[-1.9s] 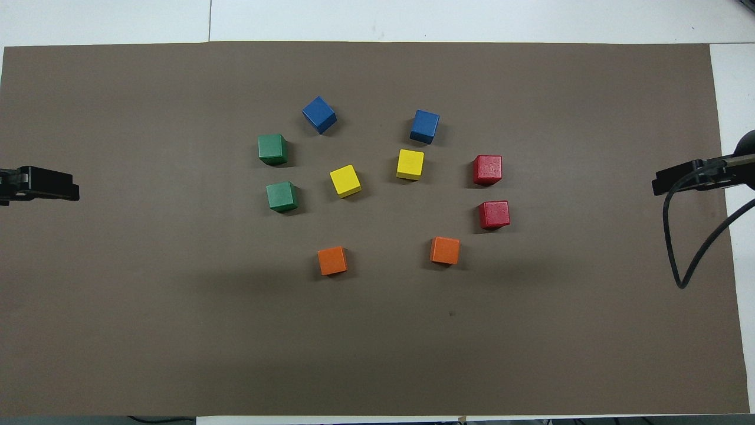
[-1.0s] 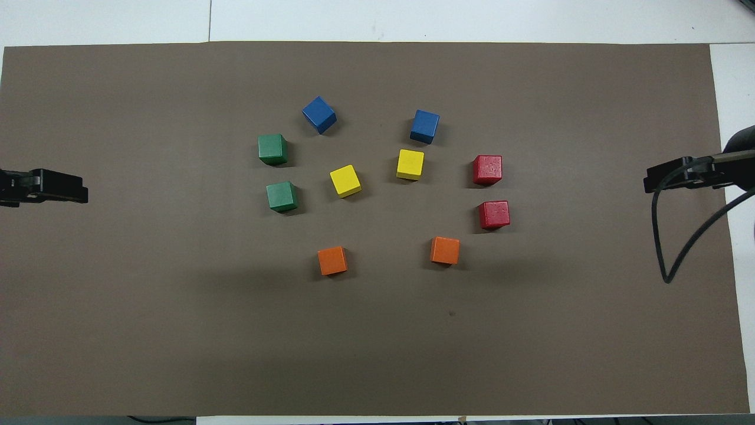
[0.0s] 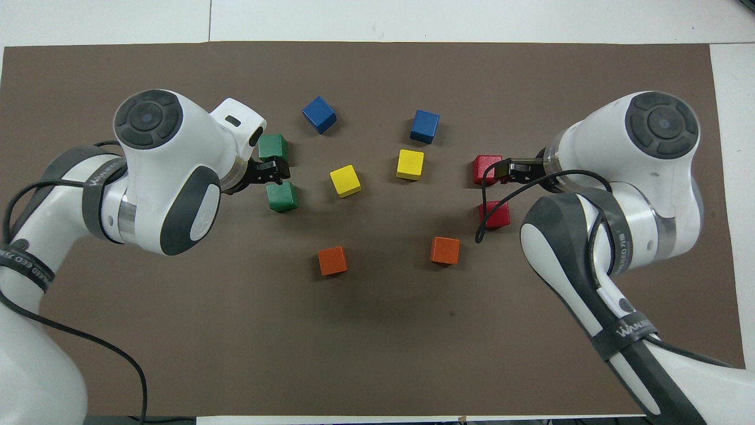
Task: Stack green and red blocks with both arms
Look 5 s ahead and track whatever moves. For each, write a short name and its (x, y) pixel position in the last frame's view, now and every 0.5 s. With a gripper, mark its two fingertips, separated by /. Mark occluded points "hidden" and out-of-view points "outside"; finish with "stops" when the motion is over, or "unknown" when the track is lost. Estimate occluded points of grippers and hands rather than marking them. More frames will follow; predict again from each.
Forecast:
green block: (282, 197) (282, 197) (282, 197) (282, 197) (282, 197) (262, 197) (156, 193) (101, 194) (104, 198) (111, 201) (111, 201)
red block: (494, 215) (494, 215) (494, 215) (495, 215) (507, 206) (564, 167) (589, 172) (602, 178) (602, 184) stops
robot's left gripper: (277, 177)/(232, 187) (295, 180)/(254, 190) (297, 182)/(256, 192) (298, 185)/(259, 194) (295, 187)/(266, 192) (283, 183)/(259, 187) (161, 173)/(135, 175) (109, 188)/(84, 186) (117, 191)/(93, 189) (123, 195)/(99, 196) (124, 193)/(94, 194)
robot's right gripper: (551, 182)/(504, 177) (530, 196)/(485, 191) (524, 209)/(481, 206) (516, 214)/(475, 211) (510, 216)/(486, 216) (593, 157)/(566, 160) (613, 165)/(588, 168) (616, 180)/(592, 183) (614, 185)/(591, 188) (613, 185)/(589, 188) (635, 177)/(592, 183)

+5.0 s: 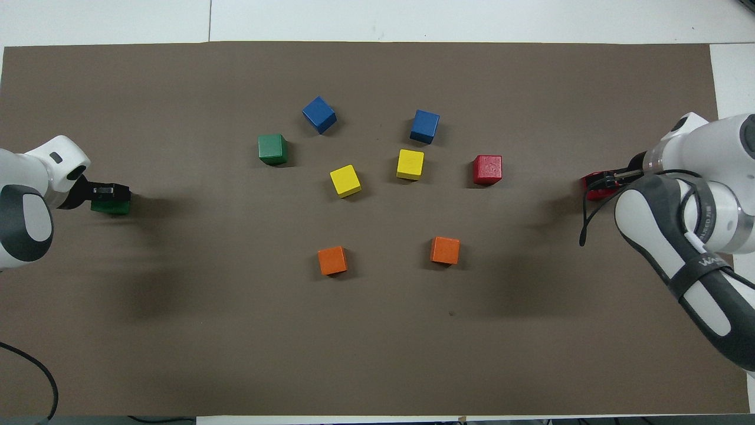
green block: (272, 149) (272, 149) (272, 149) (272, 149) (272, 149) (274, 149) (269, 150) (188, 144) (102, 166) (87, 186) (88, 192)
red block: (487, 170) (487, 170) (487, 170) (487, 170) (489, 170) (535, 158) (602, 156) (623, 163) (619, 176) stops
robot's left gripper: (124, 194)/(96, 194) (123, 162)/(79, 162) (233, 136)/(189, 138) (277, 137)/(235, 140) (286, 138)/(245, 141) (291, 143)/(251, 146) (278, 144)/(255, 144) (214, 135)/(189, 136) (107, 163)/(82, 159) (103, 186)/(80, 181) (107, 190)/(83, 185)
robot's right gripper: (632, 179)/(589, 184) (596, 152)/(547, 152) (527, 158)/(483, 153) (511, 163)/(470, 157) (504, 171)/(473, 167) (530, 163)/(505, 163) (624, 149)/(597, 153) (640, 163)/(614, 167) (630, 177)/(604, 181) stops

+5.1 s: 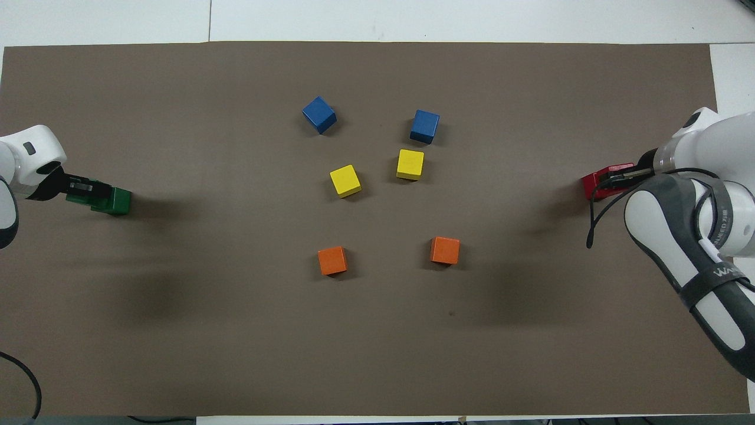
robot's left gripper: (105, 190)/(81, 186) (106, 191)/(82, 189) (115, 190)/(91, 186) (118, 191)/(77, 184) (106, 181)/(63, 174) (75, 164)/(27, 159) (67, 166)/(12, 167) (41, 174)/outside (39, 189)/outside (55, 206)/outside (57, 191)/outside
robot's right gripper: (628, 179)/(603, 182) (627, 178)/(601, 181) (625, 179)/(600, 183) (624, 179)/(599, 183) (624, 179)/(599, 183) (624, 179)/(599, 183) (636, 179)/(592, 185) (651, 169)/(605, 176) (724, 197)/(664, 205) (747, 196)/(681, 204) (739, 183)/(675, 190)

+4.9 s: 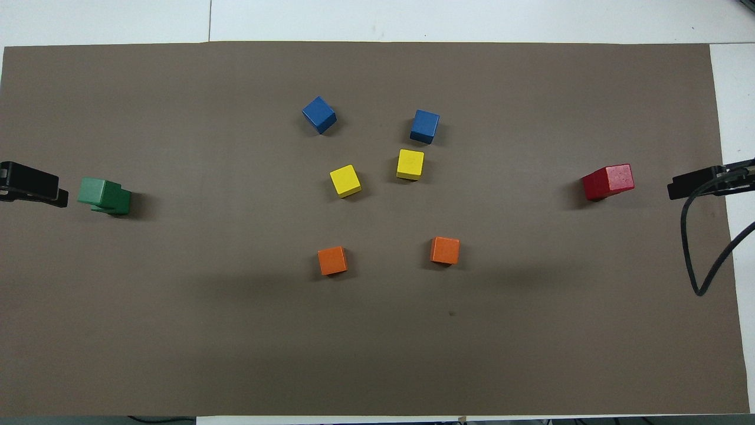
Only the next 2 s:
robot's left gripper: (59, 198)/outside (57, 182)/outside (56, 181)/outside stops
robot's right gripper: (738, 184)/(674, 191) (728, 180)/(664, 187) (718, 180)/(654, 188) (727, 181)/(663, 187) (726, 182)/(661, 187)

